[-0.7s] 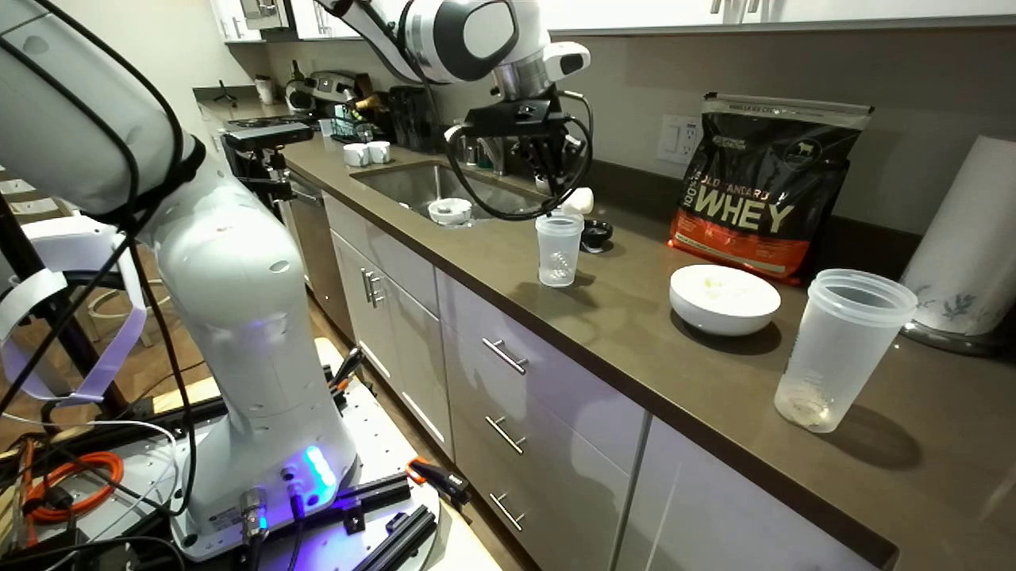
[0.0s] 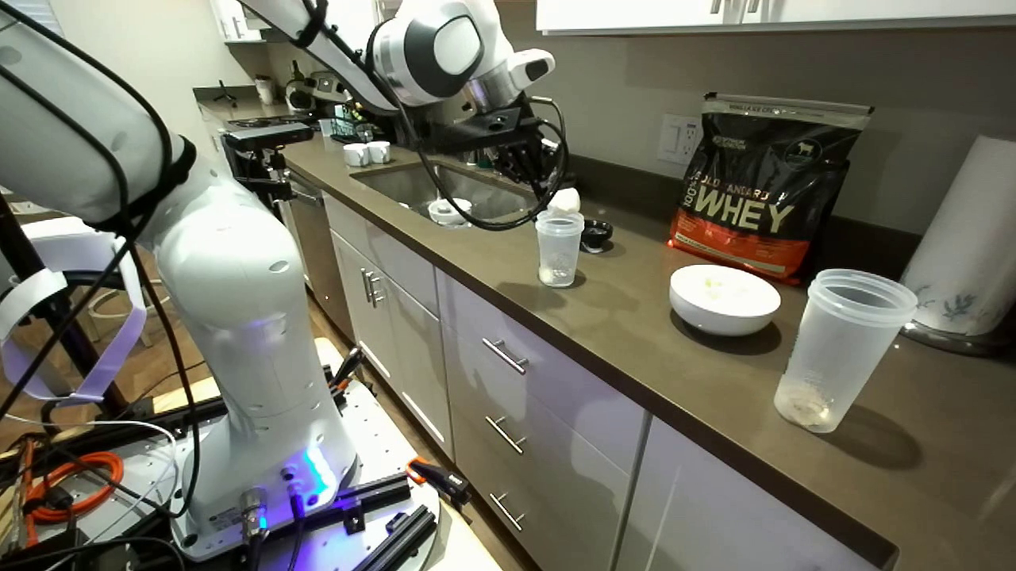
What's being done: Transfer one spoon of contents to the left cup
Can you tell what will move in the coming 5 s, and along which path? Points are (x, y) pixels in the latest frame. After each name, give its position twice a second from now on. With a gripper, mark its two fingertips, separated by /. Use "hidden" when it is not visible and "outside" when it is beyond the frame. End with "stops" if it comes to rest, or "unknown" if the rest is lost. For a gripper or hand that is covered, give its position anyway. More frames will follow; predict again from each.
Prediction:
white plastic scoop: (562, 201) (560, 201) (568, 201) (586, 200) (603, 199) (596, 194) (584, 193) (575, 193) (575, 190) stops
gripper: (546, 198)/(544, 198) (539, 197)/(537, 197) (553, 202)/(551, 202) (583, 201)/(582, 201) (594, 195)/(593, 196) (581, 187)/(580, 187) (568, 187)/(567, 187) (561, 188)/(560, 188) (561, 184)/(560, 184) stops

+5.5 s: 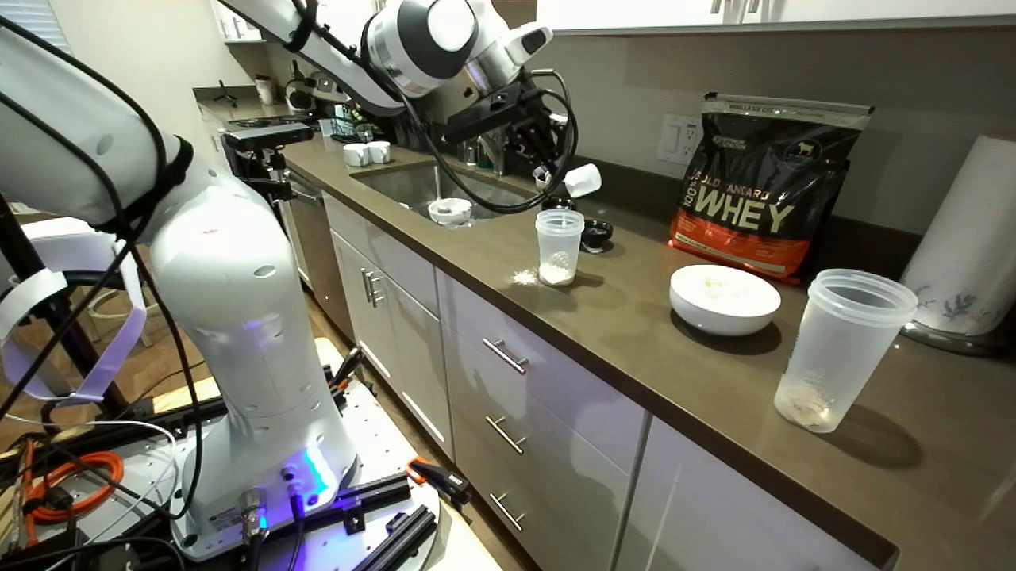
white plastic scoop: (578, 182) (578, 182) (582, 183) (599, 191) (640, 195) (681, 216) (709, 241) (723, 264) (726, 281) (729, 287) (730, 289)
gripper: (563, 177)/(561, 178) (563, 176)/(562, 177) (565, 177)/(564, 178) (582, 185)/(580, 185) (621, 189)/(620, 189) (665, 208)/(664, 208) (693, 234)/(692, 233) (707, 255)/(705, 254) (704, 270)/(703, 270) (708, 275)/(707, 275) (720, 278)/(699, 269)

